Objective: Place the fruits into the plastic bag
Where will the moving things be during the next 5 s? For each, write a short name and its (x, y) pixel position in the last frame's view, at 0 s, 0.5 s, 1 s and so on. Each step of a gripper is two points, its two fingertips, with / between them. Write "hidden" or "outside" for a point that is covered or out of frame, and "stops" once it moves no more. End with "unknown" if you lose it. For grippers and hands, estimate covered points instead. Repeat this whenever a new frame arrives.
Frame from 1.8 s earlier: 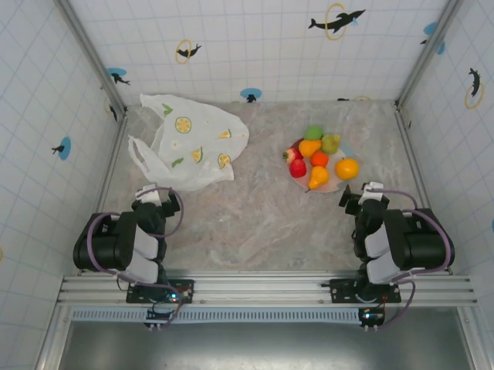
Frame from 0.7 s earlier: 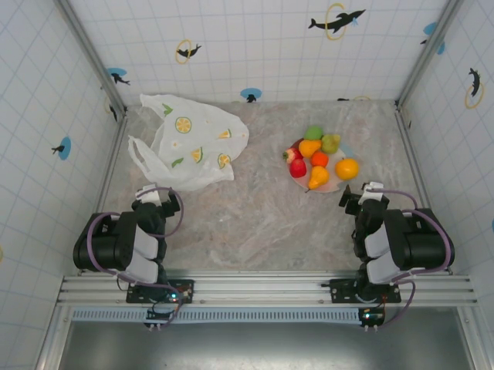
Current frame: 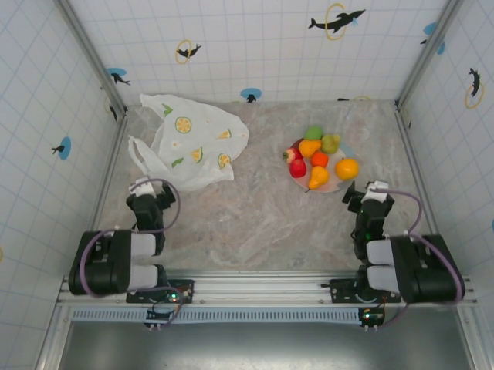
white plastic bag with lemon print: (191, 144) (191, 144) (191, 144) (192, 144) (190, 146) (158, 127) (168, 125) (199, 137) (222, 157) (226, 165) (226, 164)
robot's left gripper: (138, 190)/(163, 182) (144, 177)/(164, 161) (149, 152)/(172, 141) (163, 142)/(182, 138) (177, 137)/(177, 137) (138, 92)/(138, 92) (217, 121)/(217, 121) (250, 158)/(256, 167) (255, 161)/(272, 183) (221, 166)/(245, 181) (197, 178)/(210, 202)
robot's right gripper: (354, 182)/(382, 190) (325, 163)/(351, 165) (275, 183)/(297, 171) (274, 185)/(296, 173) (278, 184)/(301, 173) (287, 181)/(312, 172) (296, 174)/(322, 169) (314, 170)/(341, 171) (295, 176)/(320, 172) (264, 190)/(284, 182) (270, 180)/(290, 176)

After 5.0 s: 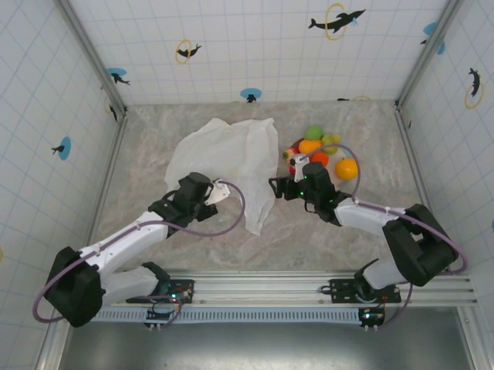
white plastic bag with lemon print: (226, 164) (228, 163) (239, 161) (236, 163) (234, 165) (236, 163) (234, 163) (229, 163) stops
robot's left gripper: (198, 178)/(211, 202) (207, 172)/(212, 184) (220, 163)/(220, 163) (221, 164)/(221, 164) (222, 161)/(222, 161) (227, 161)/(227, 161) (226, 168)/(226, 168) (233, 160)/(233, 160) (240, 162)/(240, 162) stops
robot's right gripper: (270, 180)/(290, 176) (276, 187)/(295, 183) (266, 218)/(284, 204) (252, 208)/(271, 192) (250, 204)/(270, 188) (247, 213)/(267, 195) (268, 176)/(284, 167) (271, 177)/(291, 165) (308, 180)/(331, 181) (310, 178)/(332, 181) (311, 171)/(331, 176)

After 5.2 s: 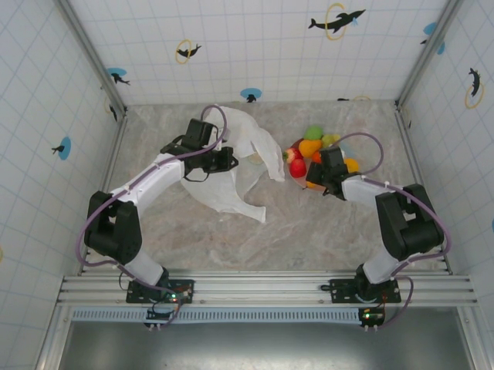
white plastic bag with lemon print: (229, 163) (231, 163) (233, 163) (235, 166) (237, 170) (239, 172) (240, 171) (237, 170) (229, 168) (226, 169) (228, 173)
yellow-orange pear: (316, 177) (320, 177) (293, 189) (278, 183) (267, 172) (261, 165) hidden hidden hidden hidden hidden
robot's left gripper: (237, 163)/(237, 163) (239, 164)/(239, 164) (241, 162)/(241, 162) (241, 162)/(241, 162) (250, 157)/(250, 157) (254, 159)/(254, 159) (259, 160)/(259, 160) (258, 160)/(258, 160) (238, 154)/(238, 154) (234, 162)/(234, 162) (236, 163)/(236, 163)
robot's right gripper: (311, 170)/(329, 175) (315, 171)/(329, 176) (293, 182)/(306, 180) (251, 179)/(262, 168) (254, 173)/(266, 165) (254, 165)/(268, 164) (246, 169)/(258, 172) (229, 163)/(245, 167) (242, 169)/(259, 167) (269, 172)/(287, 166) (272, 170)/(289, 164)

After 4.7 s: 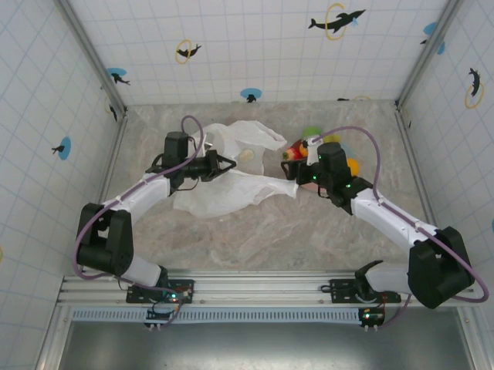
white plastic bag with lemon print: (227, 170) (229, 175) (231, 180) (228, 177) (226, 175) (226, 174) (227, 174) (232, 172) (236, 170) (240, 171) (241, 177)
red apple: (298, 168) hidden hidden (298, 168) (298, 168) hidden (296, 169) (285, 170) (273, 171) (263, 172) (258, 175)
robot's left gripper: (235, 164)/(235, 164) (239, 164)/(239, 164) (246, 171)/(246, 171) (236, 165)/(236, 165) (236, 165)/(236, 165) (235, 165)/(235, 165) (235, 165)/(235, 165) (235, 164)/(235, 164) (243, 167)/(243, 167) (250, 152)/(250, 152) (248, 168)/(248, 168)
robot's right gripper: (282, 164)/(302, 160) (257, 183)/(273, 172) (261, 172)/(280, 162) (298, 167)/(319, 164) (289, 167)/(309, 164) (289, 167)/(306, 164) (293, 167)/(307, 164) (280, 196)/(292, 192) (258, 184)/(268, 181) (257, 172)/(267, 169) (250, 173)/(260, 172)

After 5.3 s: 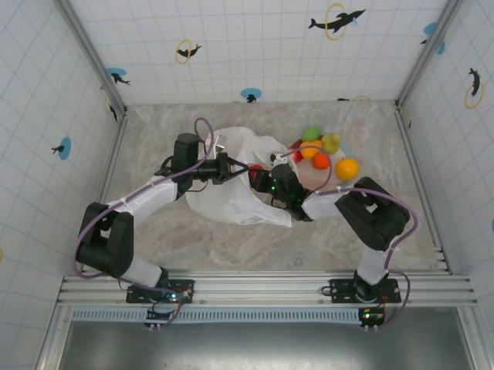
large yellow orange: (347, 169) (347, 169) (347, 169) (347, 169) (347, 169) (347, 169) (347, 169) (346, 169) (345, 168) (328, 174) (289, 187)
robot's right gripper: (249, 171)/(259, 173) (237, 163)/(249, 169) (233, 164)/(249, 169) (249, 173)/(266, 171) (274, 180)/(290, 173) (319, 164)/(345, 160) (336, 166)/(364, 161) (334, 171)/(359, 166) (334, 170)/(355, 166) (329, 162)/(351, 160) (276, 194)/(292, 185)

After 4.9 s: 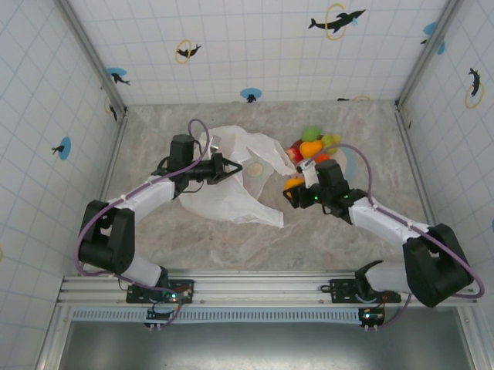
white plastic bag with lemon print: (232, 176) (232, 177) (233, 176) (232, 175) (230, 175) (229, 174) (229, 174) (228, 174) (228, 175) (229, 175) (233, 164)
large yellow orange: (295, 188) (264, 185) (255, 173) hidden hidden hidden hidden hidden (239, 165) (239, 164) (239, 155)
robot's left gripper: (241, 168)/(241, 168) (243, 169)/(243, 169) (244, 168)/(244, 168) (244, 168)/(244, 168) (245, 167)/(245, 167) (245, 167)/(245, 167) (243, 166)/(243, 166) (242, 167)/(242, 167) (242, 167)/(242, 167) (241, 167)/(241, 167) (227, 140)/(227, 140)
robot's right gripper: (284, 192)/(302, 184) (254, 189)/(269, 180) (244, 174)/(260, 171) (244, 167)/(261, 170) (237, 155)/(253, 162) (231, 153)/(247, 158) (236, 165)/(249, 165) (253, 186)/(267, 186) (254, 188)/(263, 190) (261, 179)/(261, 179) (260, 164)/(260, 164)

